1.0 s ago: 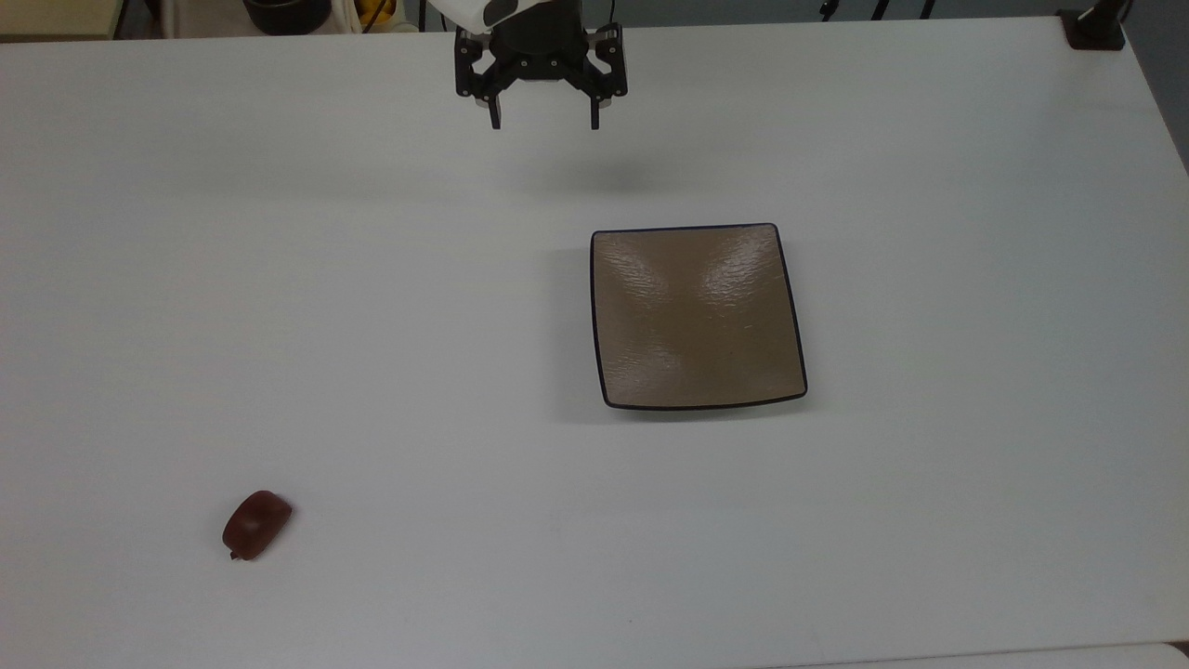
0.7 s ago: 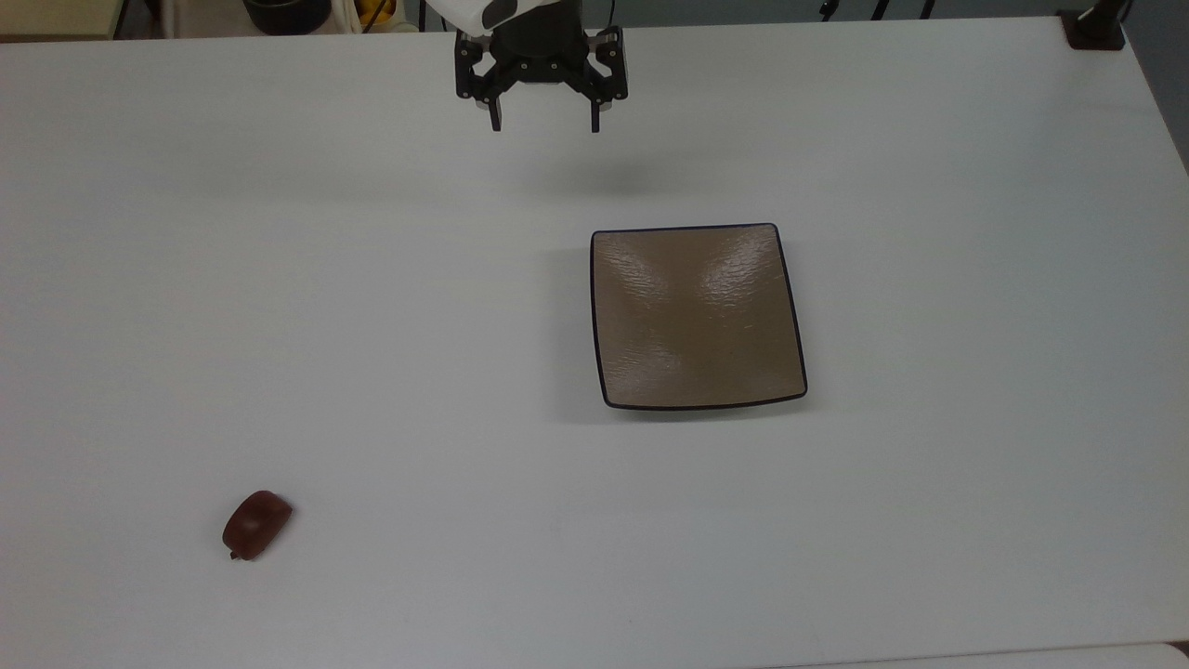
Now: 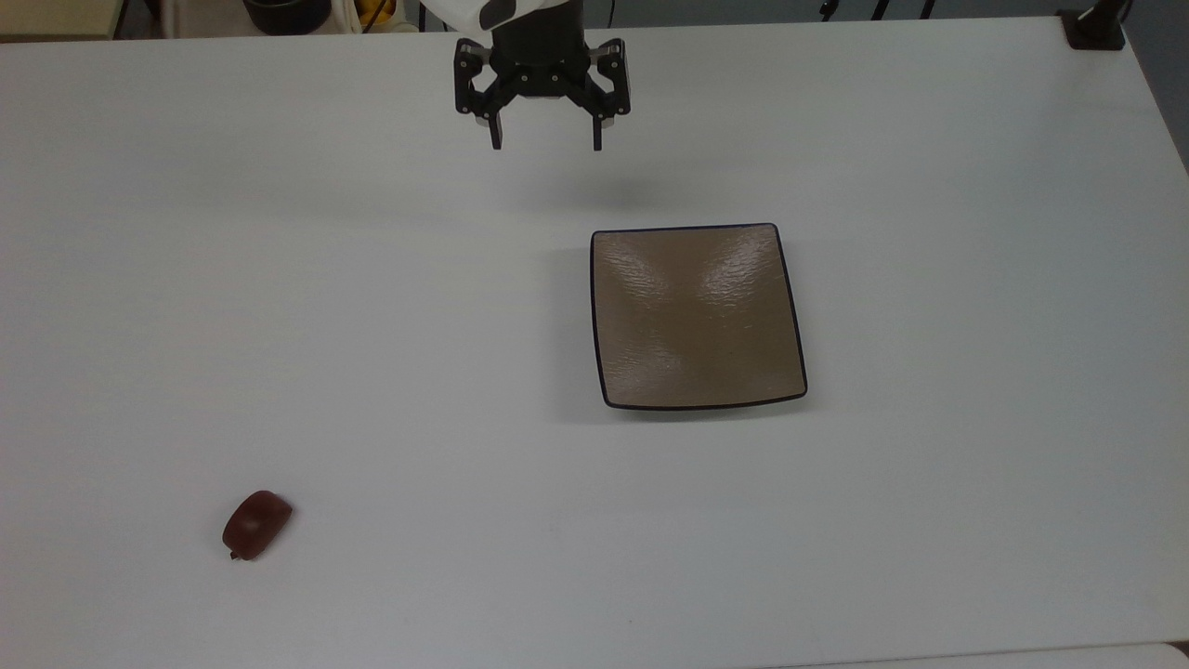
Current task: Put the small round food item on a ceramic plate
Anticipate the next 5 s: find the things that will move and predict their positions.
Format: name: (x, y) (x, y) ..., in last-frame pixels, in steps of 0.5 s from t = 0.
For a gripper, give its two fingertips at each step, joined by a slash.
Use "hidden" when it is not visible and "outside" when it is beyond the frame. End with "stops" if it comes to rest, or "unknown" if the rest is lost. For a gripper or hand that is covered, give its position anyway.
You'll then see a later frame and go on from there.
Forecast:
small brown sausage: (256, 526) (256, 526) (256, 526) (256, 526) (256, 526) (256, 526) (256, 526) (257, 528) (257, 532) (272, 508) (345, 435)
gripper: (502, 145)/(593, 146) (483, 216)/(576, 224) (389, 327)/(479, 346) (327, 395)/(411, 420) (266, 441)/(346, 473) (252, 484)/(330, 515) (222, 495)/(299, 529) (234, 503)/(306, 535) (255, 530)/(276, 539) (265, 516)/(275, 520) (344, 425)/(355, 429)

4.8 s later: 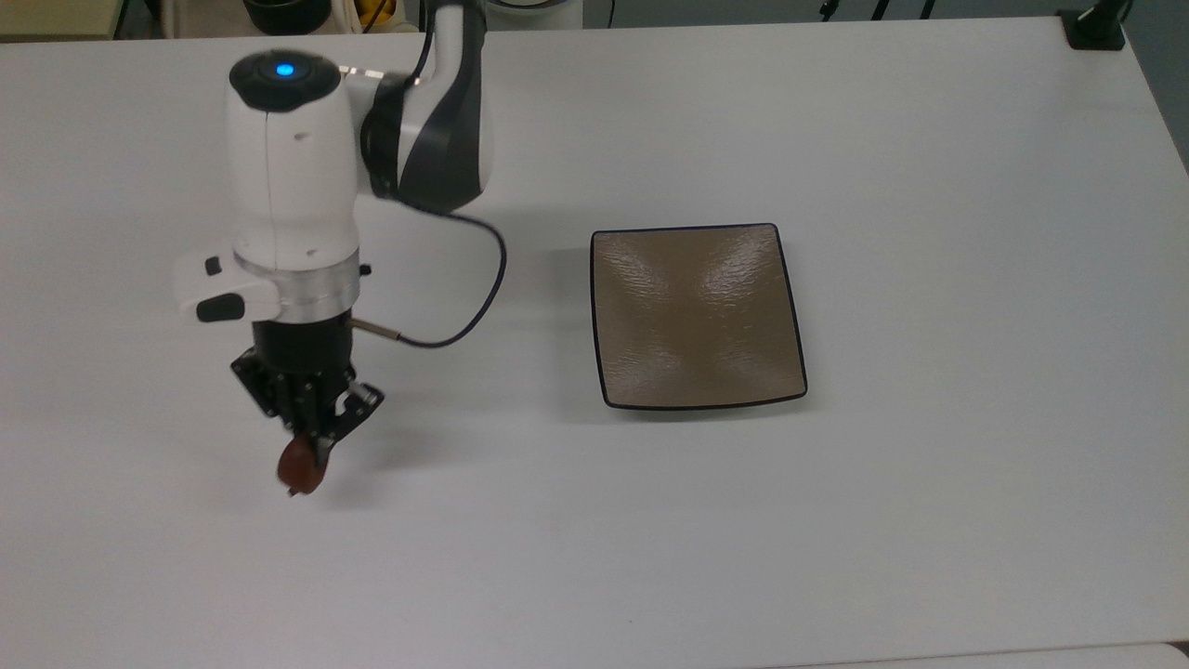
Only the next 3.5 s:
small brown sausage: (303, 463) (438, 378) (625, 301) (689, 299) (659, 298) (678, 331) stops
gripper: (306, 456)/(316, 460) (435, 371)/(446, 374) (622, 291)/(634, 292) (650, 290)/(700, 291) (630, 285)/(718, 287) (621, 244)/(709, 242) (554, 108)/(645, 98) (522, 101)/(614, 95)

